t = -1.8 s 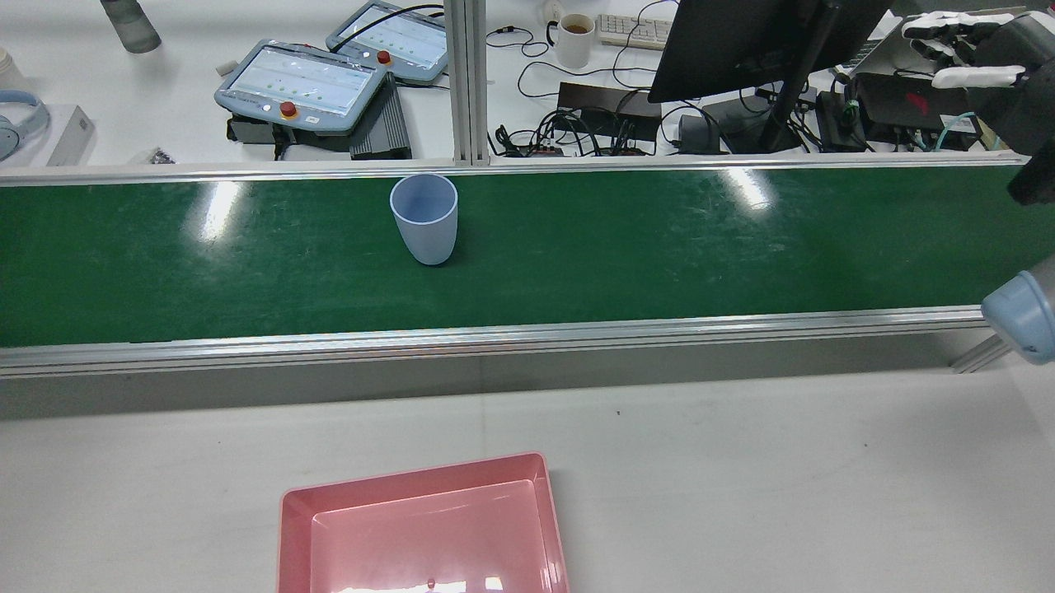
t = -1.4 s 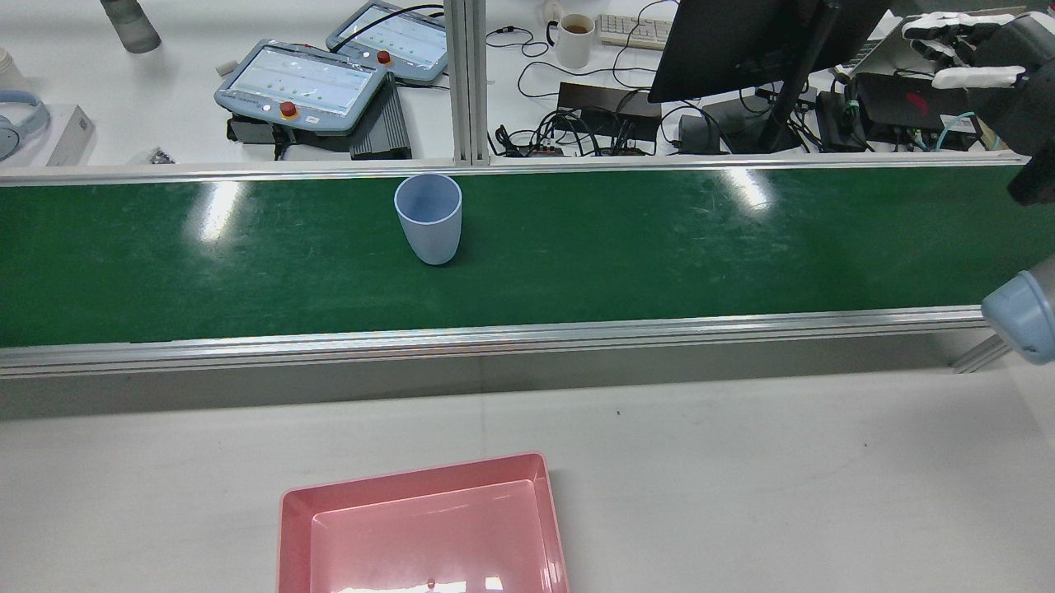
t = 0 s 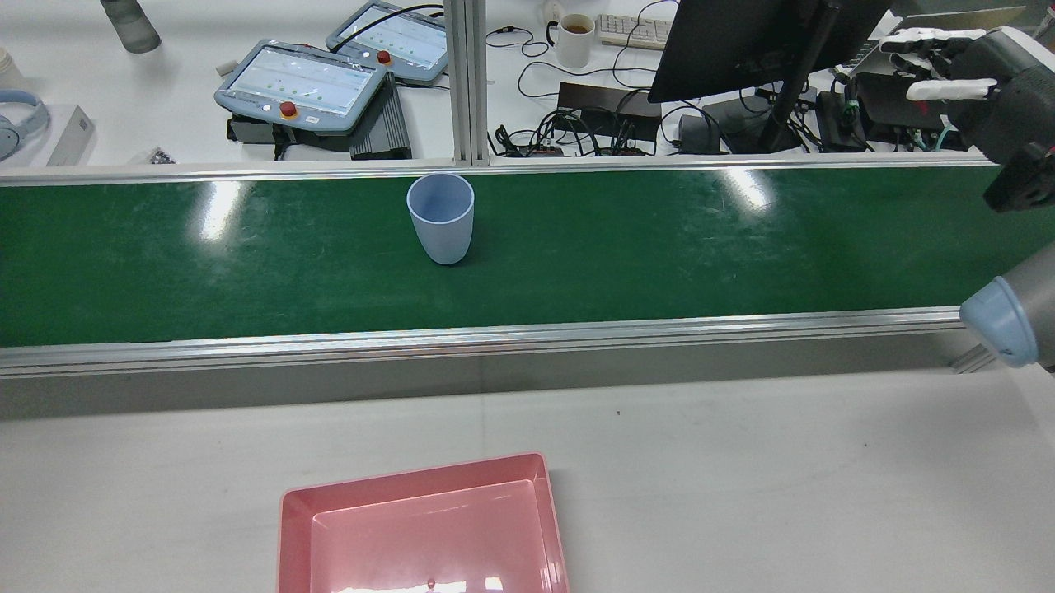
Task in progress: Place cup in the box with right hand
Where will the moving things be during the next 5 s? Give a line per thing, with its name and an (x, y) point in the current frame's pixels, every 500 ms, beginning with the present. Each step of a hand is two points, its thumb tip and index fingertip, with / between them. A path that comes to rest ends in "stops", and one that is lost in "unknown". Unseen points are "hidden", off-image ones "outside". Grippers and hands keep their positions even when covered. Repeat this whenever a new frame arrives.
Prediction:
light blue plastic cup: (442, 217) (446, 217) (450, 217) (455, 217) (459, 217) (464, 217) (469, 217) (474, 217) (478, 217) (483, 217) (487, 217)
right five-fingered robot hand: (908, 92)/(880, 44) (884, 57)/(859, 19) (869, 30)/(854, 1) (906, 45)/(895, 0) (817, 128)/(796, 58) (759, 154)/(740, 81) (745, 159)/(729, 92) (793, 143)/(783, 78) (825, 134)/(816, 70) (788, 157)/(771, 94) (724, 185)/(710, 121)

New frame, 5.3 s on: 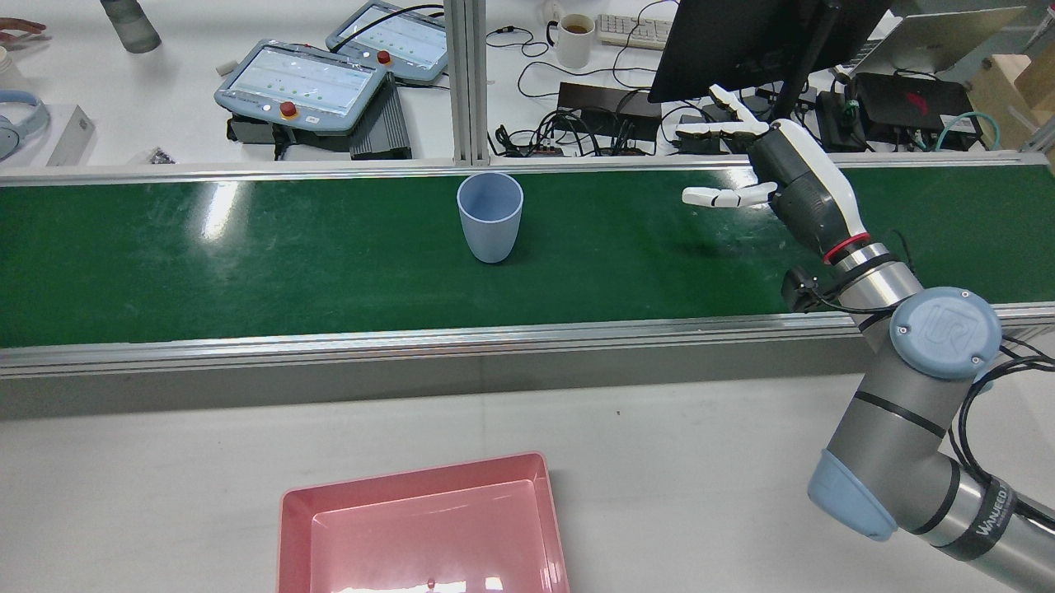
light blue plastic cup: (490, 216) (494, 216) (499, 216) (503, 216) (508, 216) (512, 216) (516, 216) (521, 216) (525, 216) stops
right five-fingered robot hand: (684, 196)/(678, 132) (705, 210)/(691, 131) (720, 223)/(699, 131) (696, 227)/(676, 140) (672, 231)/(653, 148) (635, 234)/(619, 154) (590, 238)/(577, 158) (557, 241)/(548, 162) (552, 243)/(543, 163) stops
human hand on the left: (23, 40)/(46, 28) (36, 50)/(54, 36) (46, 59)/(61, 43) (46, 59)/(61, 43) (46, 59)/(61, 43) (46, 59)/(61, 43) (46, 59)/(61, 43) (46, 59)/(61, 43) outside outside outside

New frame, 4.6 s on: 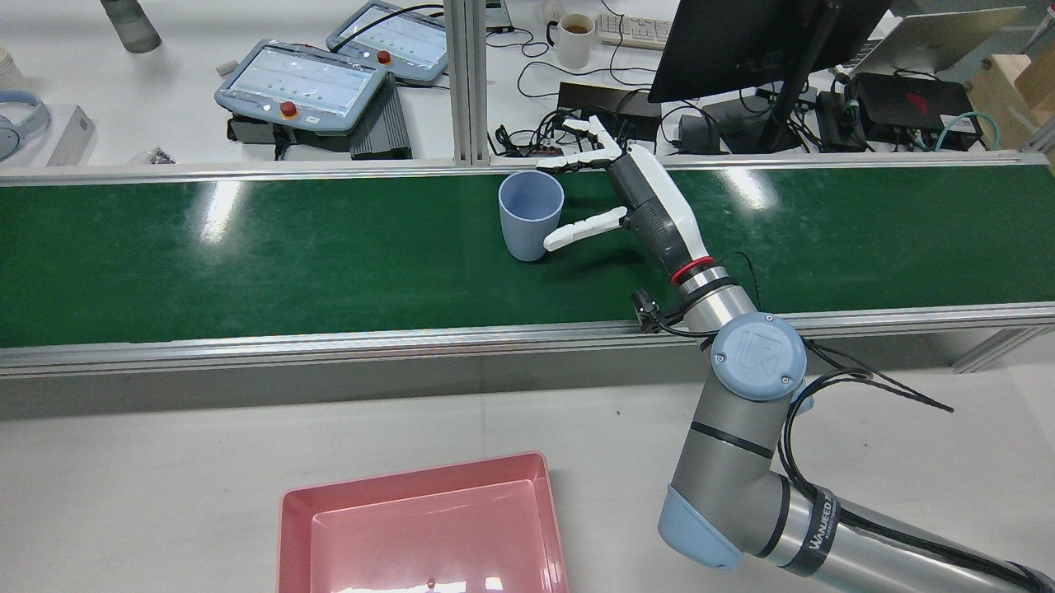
light blue plastic cup: (531, 216) (534, 216) (538, 216) (543, 215) (548, 214) (551, 214) (553, 215) (551, 215) (521, 228) (459, 276) (419, 358)
right five-fingered robot hand: (546, 245)/(537, 165) (546, 248)/(537, 168) (546, 250)/(537, 171) (546, 250)/(537, 171) (546, 250)/(537, 171) (545, 249)/(540, 172) (545, 244)/(542, 174) (545, 236)/(539, 172) (516, 253)/(505, 184) (458, 314)/(433, 230) (422, 404)/(388, 313)

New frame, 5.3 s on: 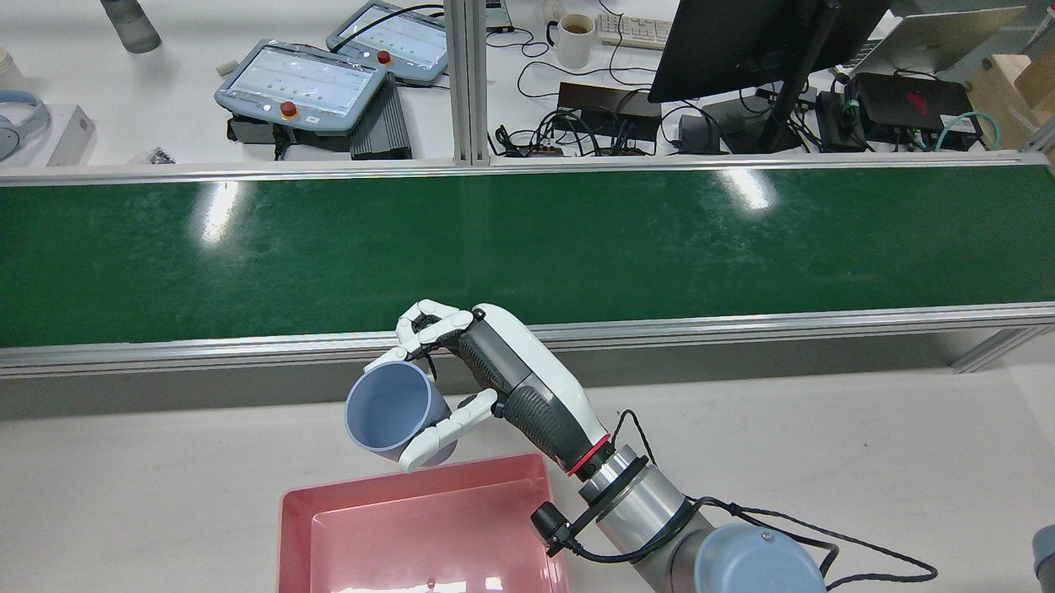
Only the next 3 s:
light blue plastic cup: (399, 413) (409, 450) (419, 486) (408, 518) (351, 529) stops
right five-fingered robot hand: (404, 463)/(366, 369) (413, 504)/(375, 380) (422, 545)/(384, 390) (443, 528)/(408, 360) (538, 327)/(520, 194) (704, 194)/(698, 93) (822, 171)/(813, 92)

